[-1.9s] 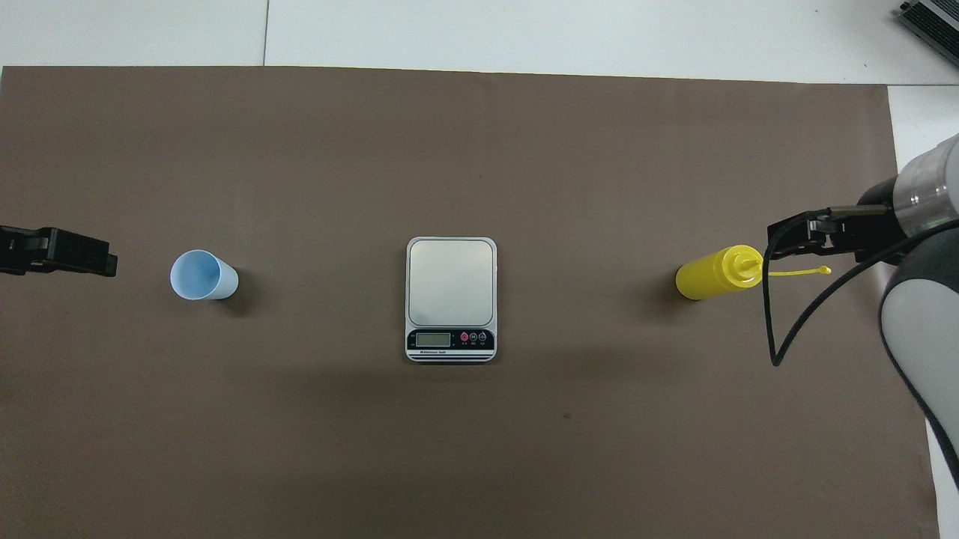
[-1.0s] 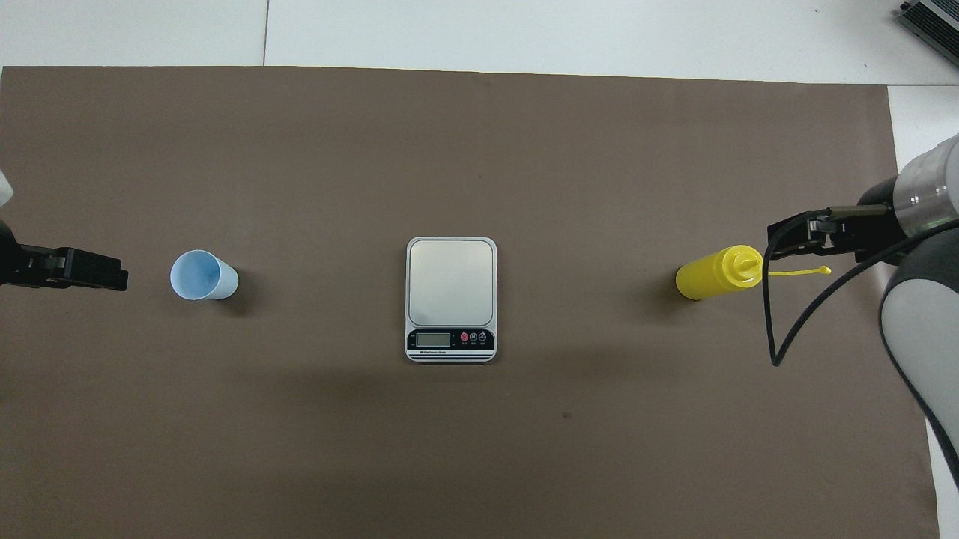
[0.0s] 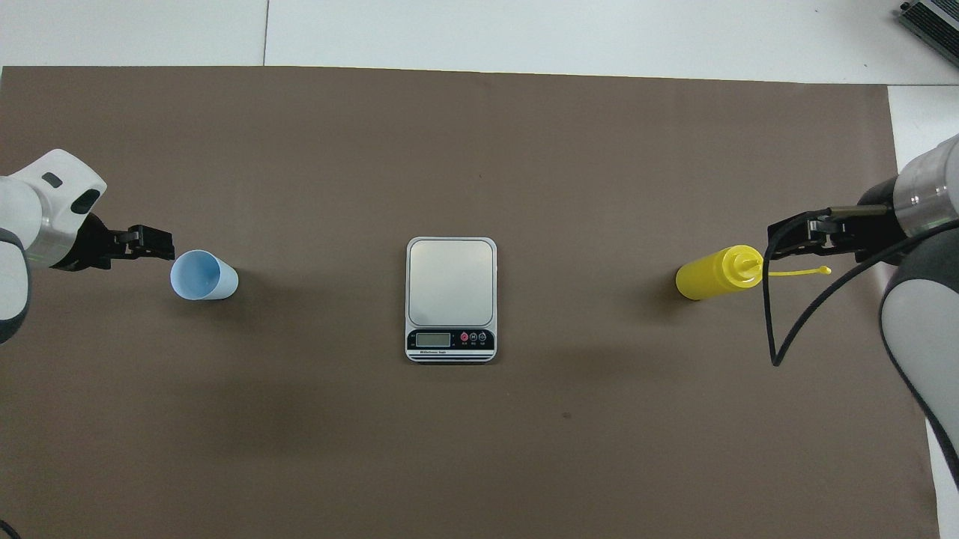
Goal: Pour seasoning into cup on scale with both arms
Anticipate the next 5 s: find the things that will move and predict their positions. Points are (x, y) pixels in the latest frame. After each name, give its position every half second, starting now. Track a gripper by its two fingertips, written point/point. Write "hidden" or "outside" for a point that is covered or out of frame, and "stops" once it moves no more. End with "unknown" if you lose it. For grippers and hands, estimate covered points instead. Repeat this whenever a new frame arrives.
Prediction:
blue plastic cup: (204, 275) (204, 275) (204, 275) (195, 253) (315, 227) (413, 250) (442, 260) (451, 264) stops
robot's left gripper: (167, 251)/(107, 261) (195, 273)/(139, 284) (197, 283)/(169, 290) (178, 254)/(176, 255) (284, 221)/(282, 221) (404, 257)/(402, 257) (427, 262)/(425, 263) (433, 266)/(431, 266) (441, 261)/(416, 265) (376, 225)/(315, 236) (246, 230)/(176, 231)

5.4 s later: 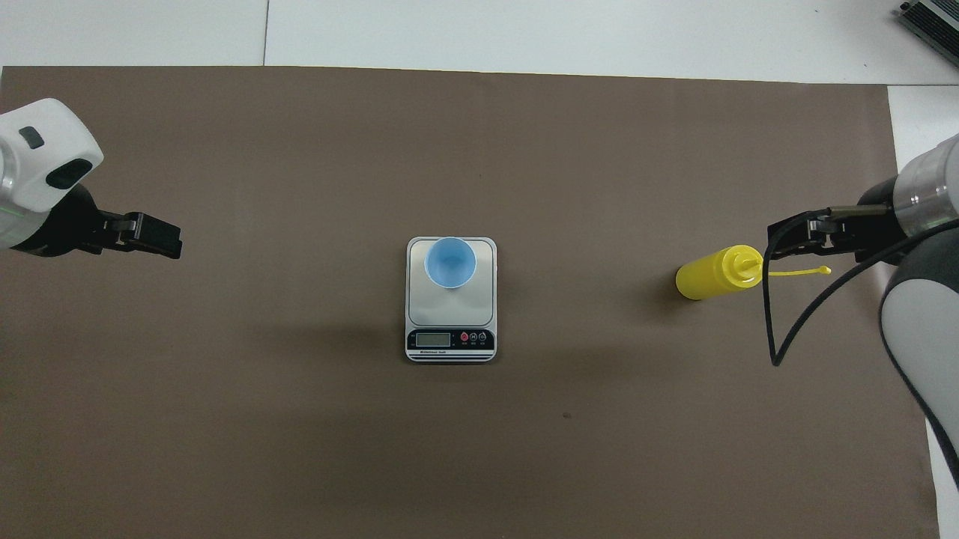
robot's left gripper: (172, 247)/(98, 244) (158, 253)/(80, 248) (122, 249)/(40, 248) stops
robot's right gripper: (857, 252)/(776, 249) (857, 252)/(776, 249) (857, 252)/(776, 249) (860, 256)/(779, 253) (904, 272)/(827, 244) (881, 289)/(835, 230) (849, 300)/(825, 238) (817, 300)/(801, 241) (784, 303)/(772, 247) (738, 289)/(731, 237) (715, 292)/(708, 240)

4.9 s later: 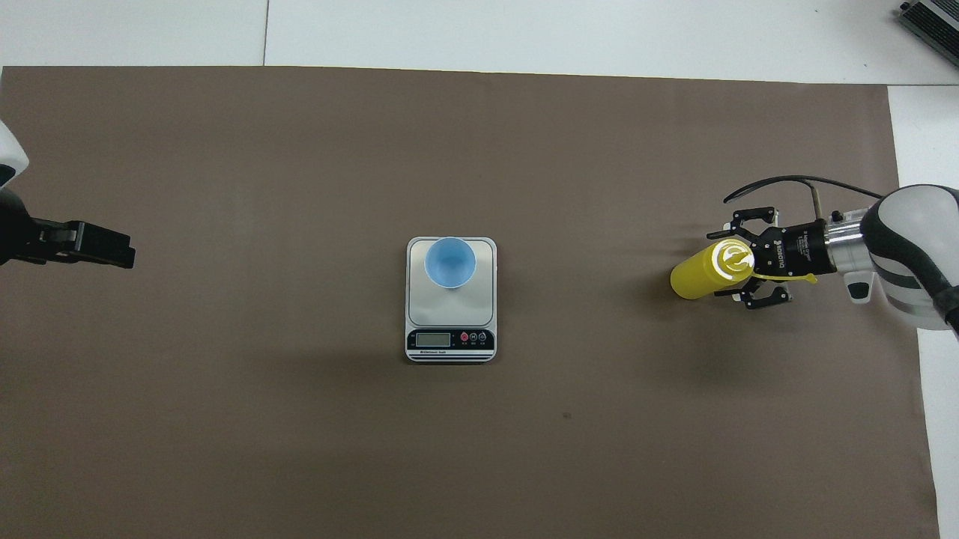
yellow squeeze bottle: (713, 269) (712, 272) (710, 275) (673, 242) (613, 211) (552, 193) (515, 187) (525, 176) (523, 167) (526, 149) (518, 148)
robot's right gripper: (716, 290)/(708, 238) (711, 304)/(700, 252) (700, 297)/(692, 262) (664, 263)/(660, 230) (604, 234)/(606, 201) (557, 208)/(560, 173) (528, 199)/(521, 165) (530, 189)/(513, 160) (531, 179)/(509, 152) (539, 156)/(514, 131) (533, 150)/(504, 128)

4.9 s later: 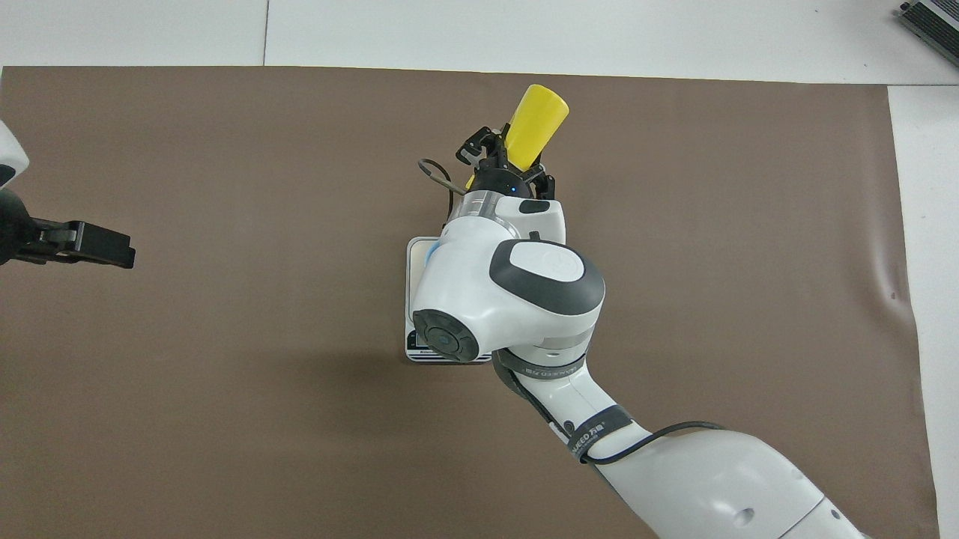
yellow squeeze bottle: (520, 145) (506, 162) (505, 168) (505, 170) (502, 167) (499, 162) (502, 155) (519, 150) (566, 130) (643, 137) (692, 194)
robot's right gripper: (534, 149)/(505, 127) (522, 162)/(493, 142) (521, 167)/(492, 148) (522, 169)/(493, 151) (518, 167)/(489, 147) (515, 165)/(486, 143) (519, 164)/(495, 135) (521, 172)/(514, 131) (570, 149)/(581, 104) (623, 162)/(638, 122) (678, 223)/(685, 186)

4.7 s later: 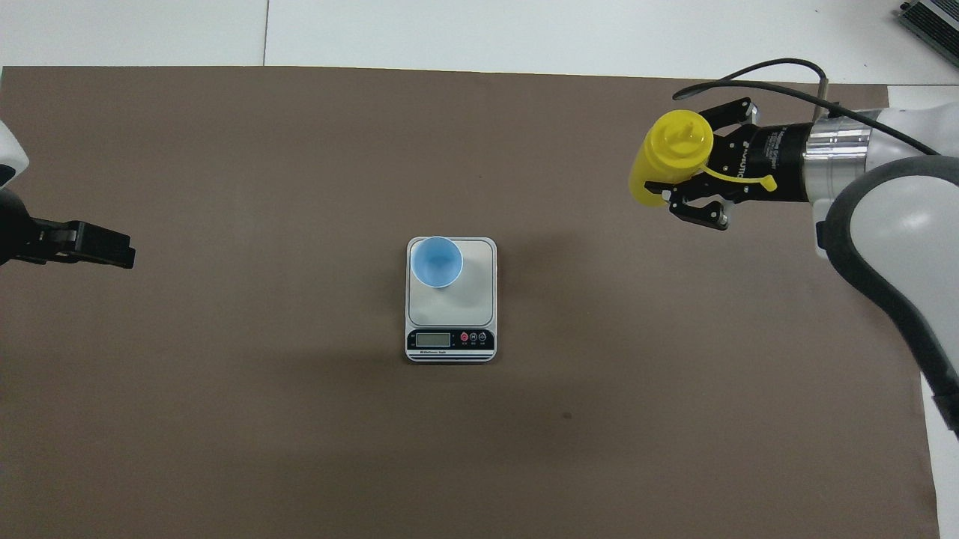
yellow squeeze bottle: (671, 157) (707, 222) (694, 244) (679, 259) (676, 265) (677, 274) stops
robot's right gripper: (649, 187)/(660, 148) (687, 247)/(690, 211) (678, 266)/(678, 233) (677, 279)/(675, 238) (679, 280)/(677, 232) (718, 289)/(707, 231) (751, 288)/(718, 236) (772, 263)/(716, 237) (803, 226)/(731, 211) (851, 236)/(769, 219) (886, 239)/(797, 230)

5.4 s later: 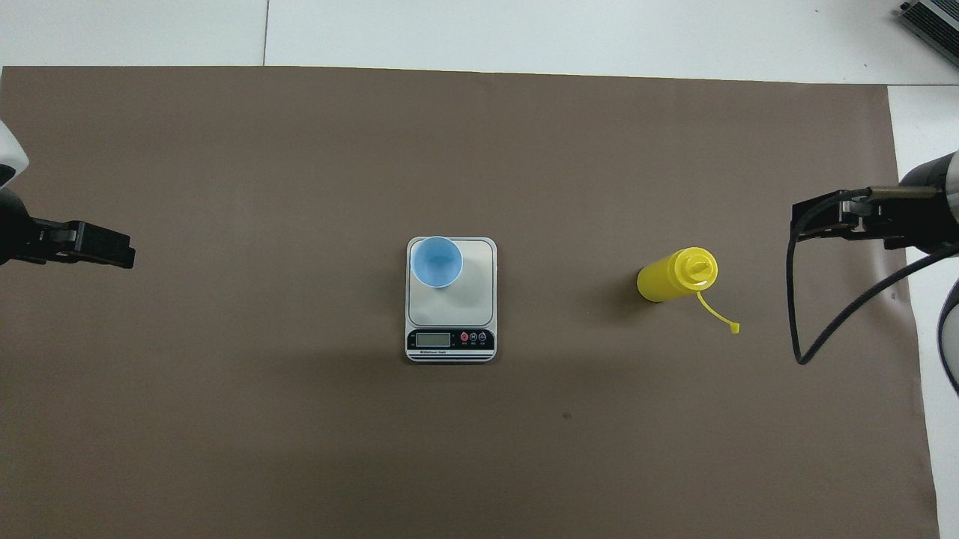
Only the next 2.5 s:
robot's right gripper: (887, 238)/(798, 231) (889, 238)/(801, 230) (895, 239)/(807, 231) (889, 253)/(802, 245) (899, 262)/(812, 254) (900, 263)/(814, 255)

